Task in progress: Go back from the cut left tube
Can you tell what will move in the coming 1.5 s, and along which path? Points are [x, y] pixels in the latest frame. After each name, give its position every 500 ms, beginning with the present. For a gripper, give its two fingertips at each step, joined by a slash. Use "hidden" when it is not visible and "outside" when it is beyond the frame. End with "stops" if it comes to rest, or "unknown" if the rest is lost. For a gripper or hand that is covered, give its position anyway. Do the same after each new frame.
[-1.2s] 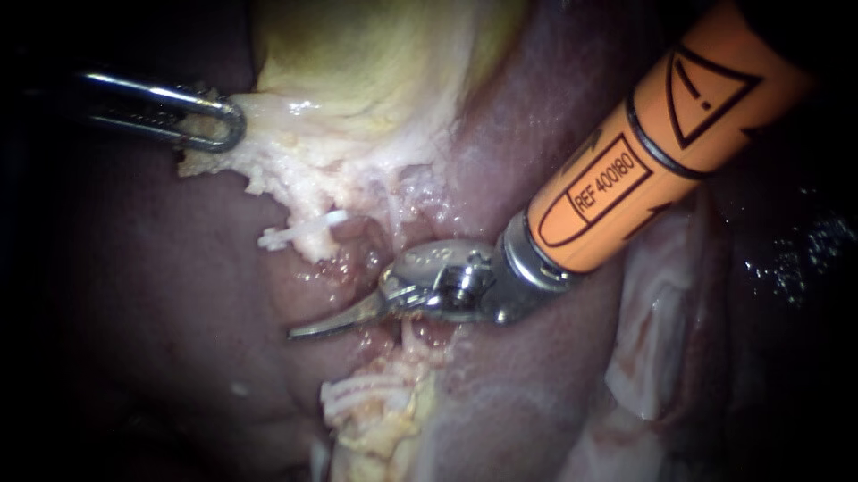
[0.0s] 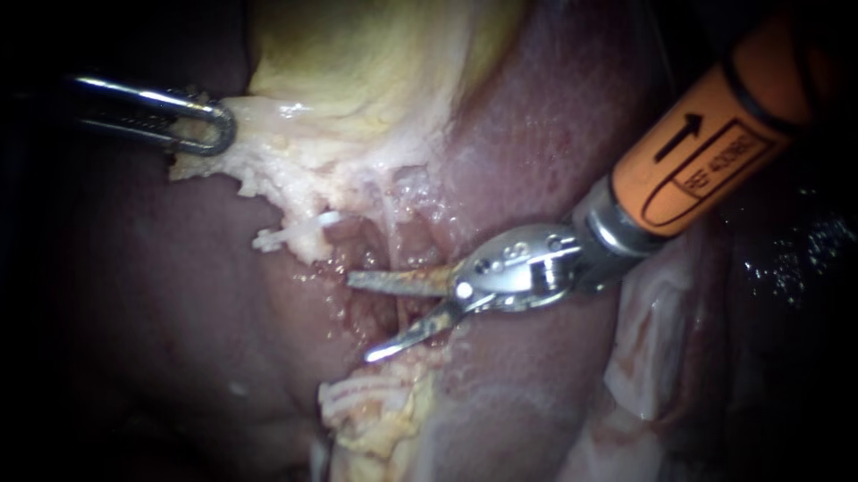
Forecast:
yellow-green gallbladder with clipped stump: [365, 98] [365, 98] [374, 100] [391, 101]
left gripper (forceps): [235, 129]/[229, 135] [235, 130]/[229, 136] [250, 134]/[244, 141] [297, 148]/[291, 155]
right gripper (scissors): [347, 278]/[365, 359] [482, 250]/[494, 335] [528, 238]/[538, 323] [532, 235]/[542, 319]

